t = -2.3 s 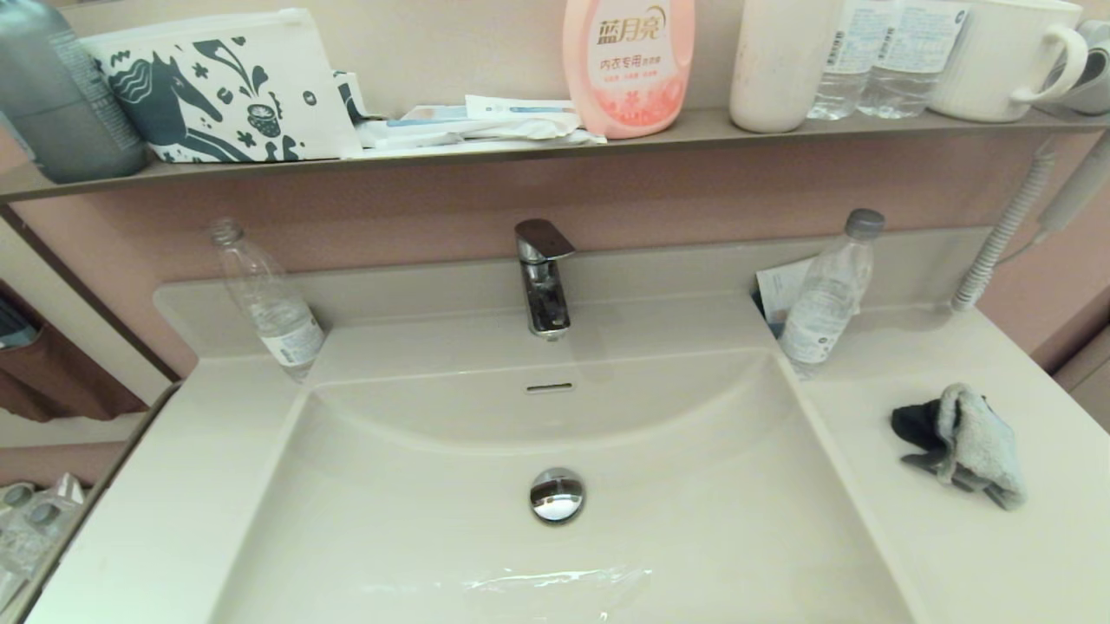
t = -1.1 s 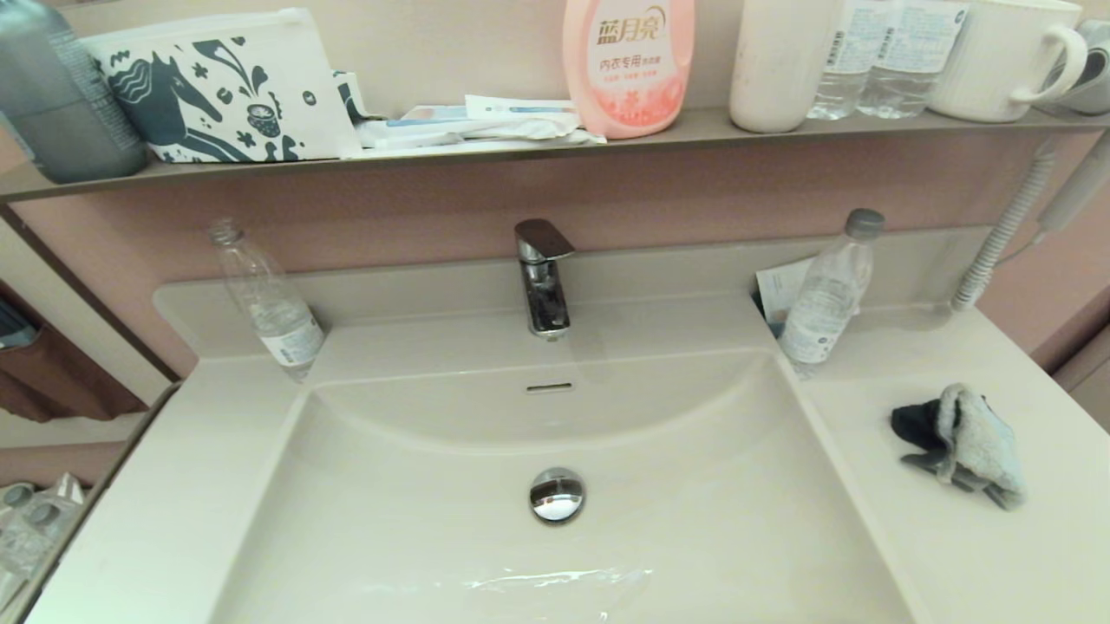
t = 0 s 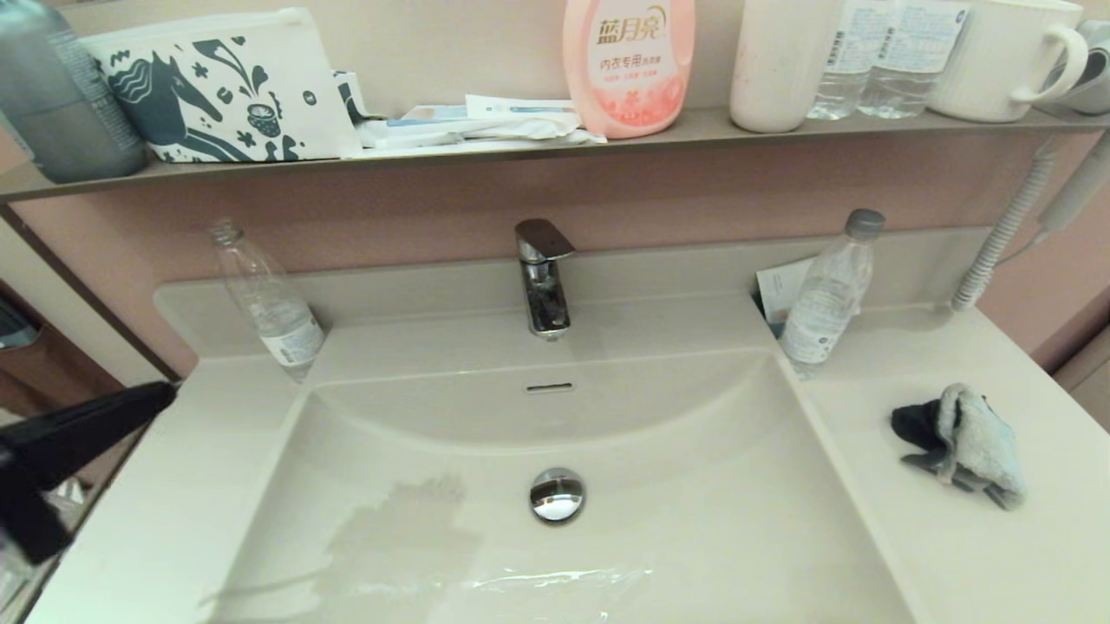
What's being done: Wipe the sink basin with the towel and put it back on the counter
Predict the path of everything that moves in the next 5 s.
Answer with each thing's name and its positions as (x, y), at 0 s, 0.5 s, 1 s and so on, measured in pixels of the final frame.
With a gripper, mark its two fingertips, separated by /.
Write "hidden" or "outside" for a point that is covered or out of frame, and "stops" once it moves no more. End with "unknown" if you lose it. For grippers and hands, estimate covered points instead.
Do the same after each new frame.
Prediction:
robot's left gripper: (170, 394)/(172, 394) (385, 291)/(387, 291) (498, 256)/(500, 256) (561, 279)/(563, 279) (556, 236)/(557, 236) (551, 229)/(552, 229) (542, 231)/(544, 231) (534, 231)/(535, 231) (535, 191)/(537, 191) (561, 214)/(563, 214) (563, 244)/(564, 244)

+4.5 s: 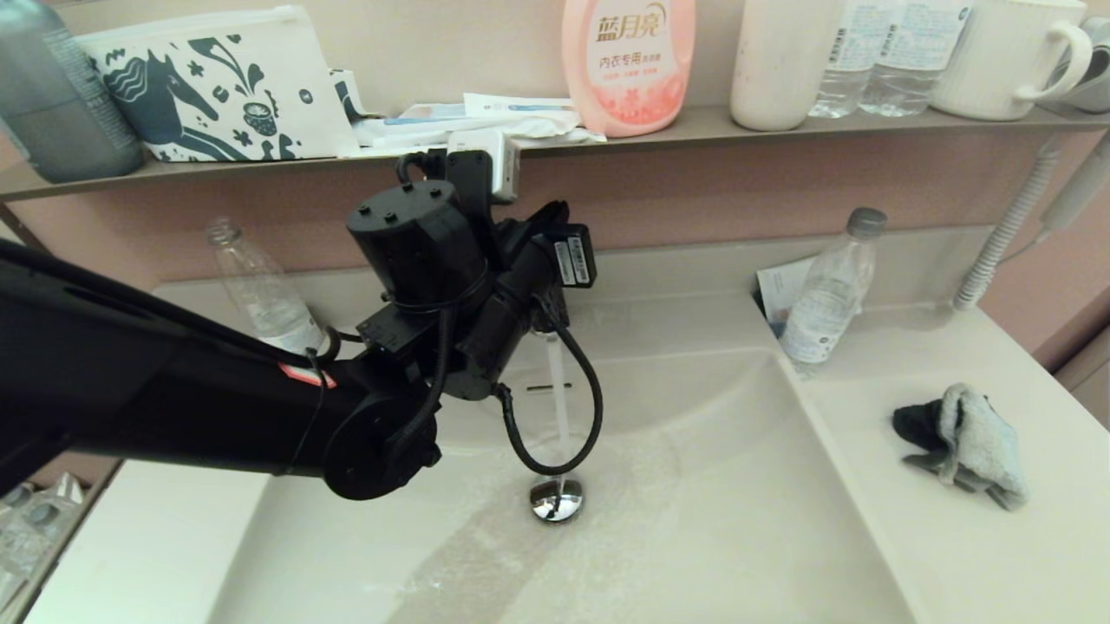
robot's left gripper: (561, 212)/(563, 212) (564, 246)/(566, 246) (498, 209)/(500, 209) (298, 343)/(300, 343) outside outside outside outside stops
robot's right gripper: outside outside outside outside outside outside outside outside outside outside (1097, 419)/(1102, 419)

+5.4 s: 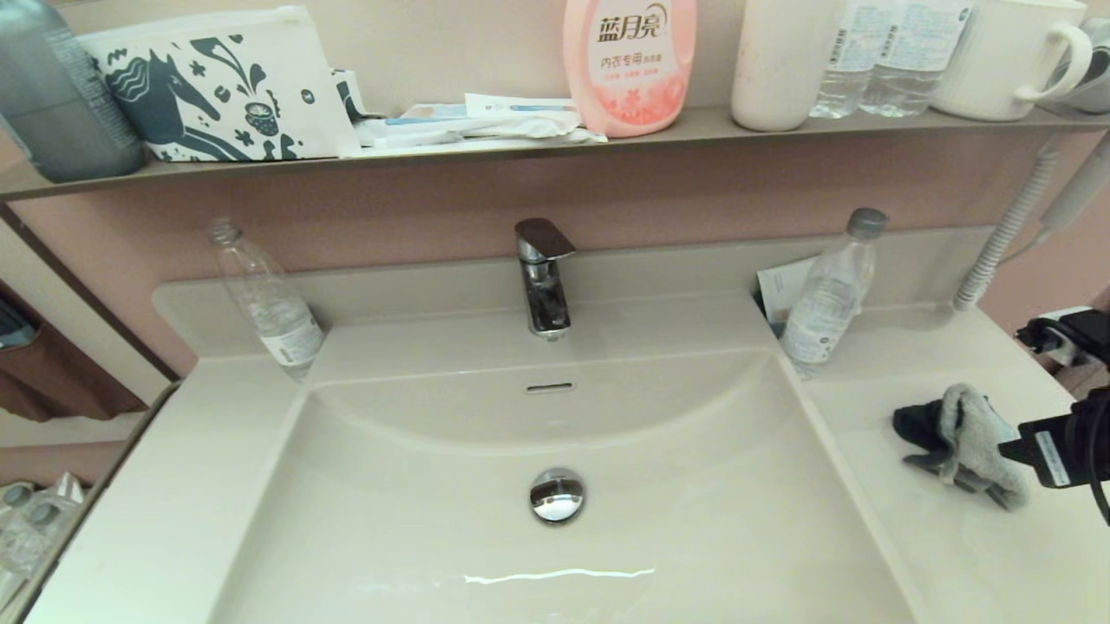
gray and black towel: (963, 444) (963, 444) (962, 443) (953, 439) (880, 422) (809, 442) (765, 557) (740, 593) (652, 609) (561, 596) (493, 553)
robot's right gripper: (989, 442)/(1046, 431) (946, 454)/(1028, 438) (921, 449)/(1004, 435) (959, 438)/(963, 437) (926, 377)/(931, 376) (788, 423)/(793, 422) (776, 550)/(782, 549) (745, 600)/(751, 599) outside outside (469, 560)/(473, 559)

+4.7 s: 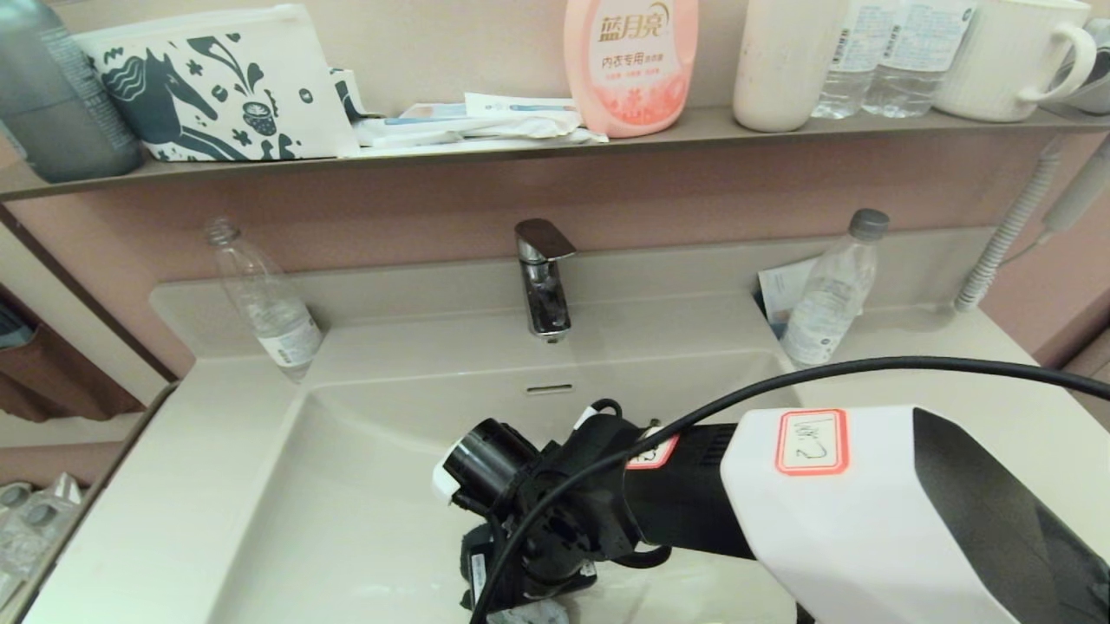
gray and black towel: (519, 582) (475, 527) (503, 482) (566, 458) (642, 468) (696, 532) (715, 546) (696, 489) (649, 452) (612, 439) (617, 435)
robot's right gripper: (504, 594)/(509, 593) (460, 530)/(464, 528) (506, 484)/(509, 483) (597, 462)/(601, 461) (672, 454)/(676, 454) (767, 539)/(772, 538) (745, 563)/(750, 561) (716, 459)/(720, 459) (637, 441)/(641, 441) (588, 426)/(592, 426) (603, 418)/(606, 417)

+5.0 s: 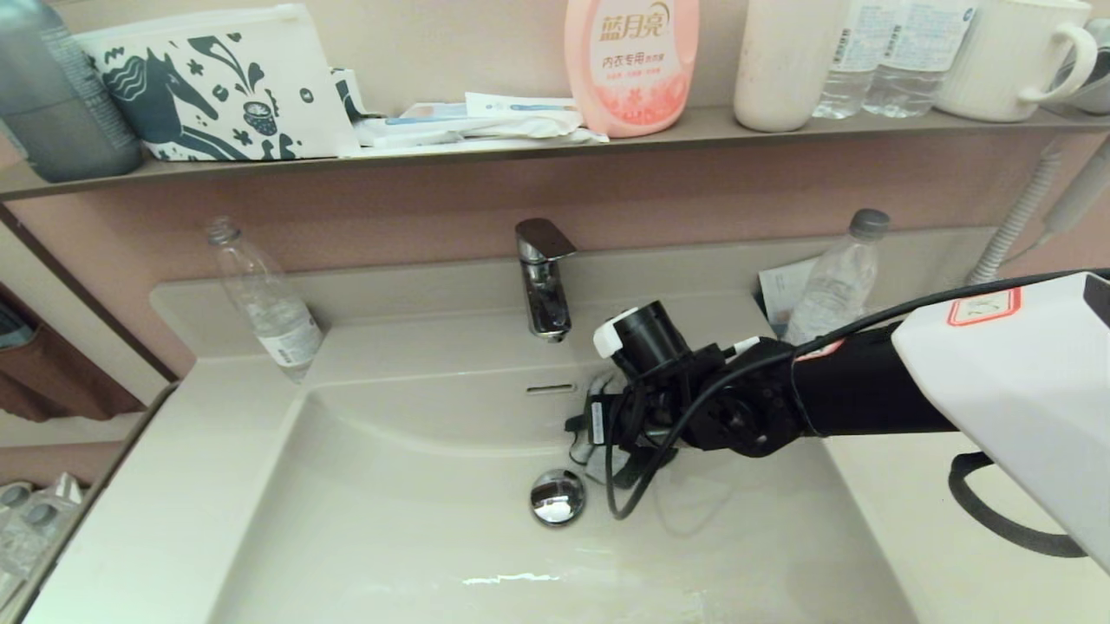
gray and black towel: (617, 435) (674, 424) (720, 421) (777, 491) (827, 558) (819, 571) (829, 563) (825, 574) (815, 577) (824, 571) (824, 550)
robot's right gripper: (603, 418)/(606, 417) (671, 405)/(675, 405) (724, 406)/(728, 406) (815, 476)/(820, 475) (891, 540)/(896, 537) (854, 549)/(859, 546) (868, 537)/(874, 535) (858, 565)/(864, 562) (851, 567)/(856, 564) (867, 544)/(872, 541) (855, 506)/(860, 504)

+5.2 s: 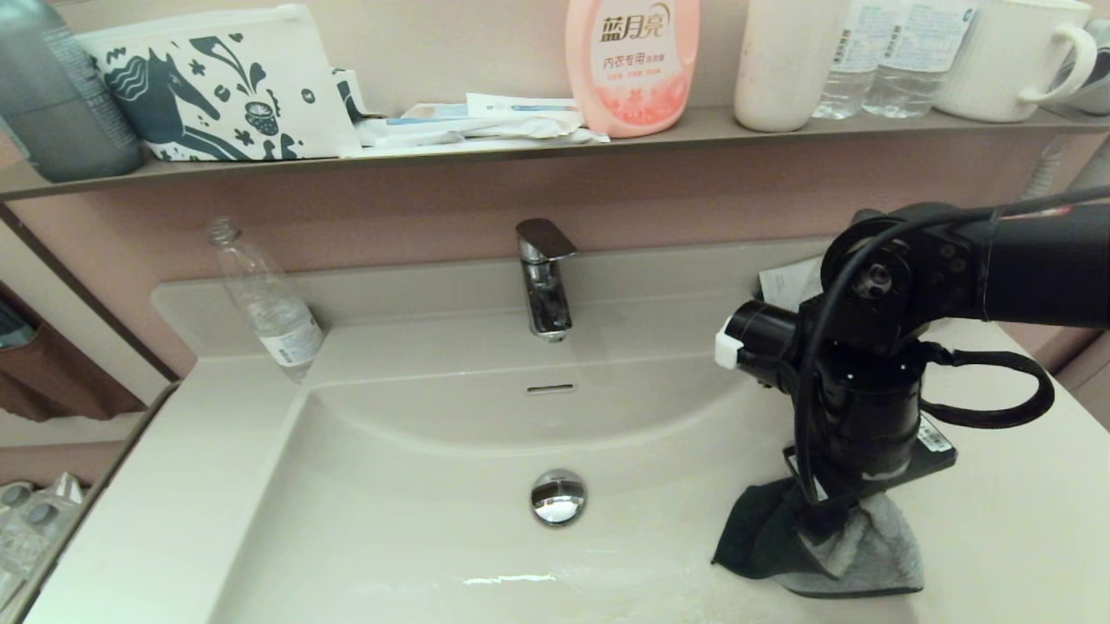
gray and black towel: (822, 539) (808, 493) (793, 447) (777, 415) (792, 418) (841, 442) (962, 472) (1045, 494) (1051, 495) stops
robot's right gripper: (853, 493)/(859, 491) (843, 452)/(848, 450) (821, 416)/(825, 416) (781, 372)/(786, 372) (800, 372)/(805, 372) (858, 417)/(864, 417) (1006, 446)/(1013, 446) (1100, 481)/(1108, 482) outside (1083, 446)/outside outside

